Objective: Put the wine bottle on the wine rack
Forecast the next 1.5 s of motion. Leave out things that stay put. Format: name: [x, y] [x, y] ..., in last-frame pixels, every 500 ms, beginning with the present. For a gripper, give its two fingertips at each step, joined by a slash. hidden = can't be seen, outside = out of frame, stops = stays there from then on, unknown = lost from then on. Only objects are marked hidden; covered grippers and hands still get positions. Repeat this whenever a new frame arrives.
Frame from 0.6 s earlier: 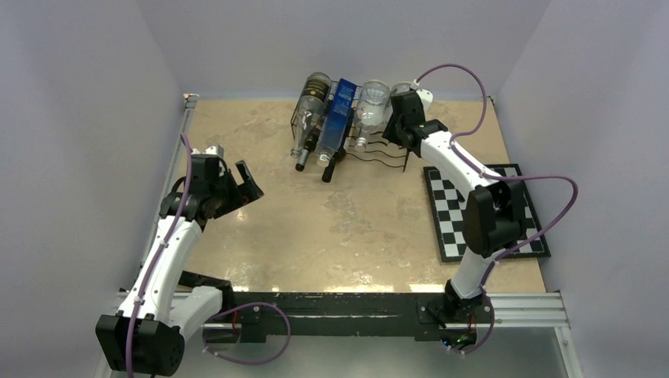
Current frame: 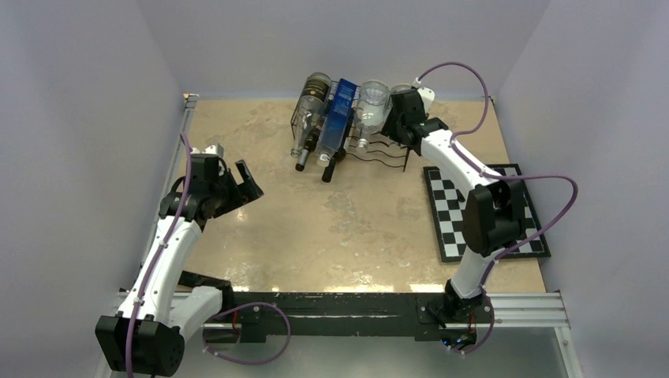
robot's left gripper: [234, 205]/[261, 193] [234, 205]/[261, 193] [231, 187]/[260, 178] [223, 150]/[254, 144]
robot's right gripper: [390, 130]/[404, 136] [391, 120]/[415, 131] [438, 118]/[473, 132] [490, 165]/[529, 185]

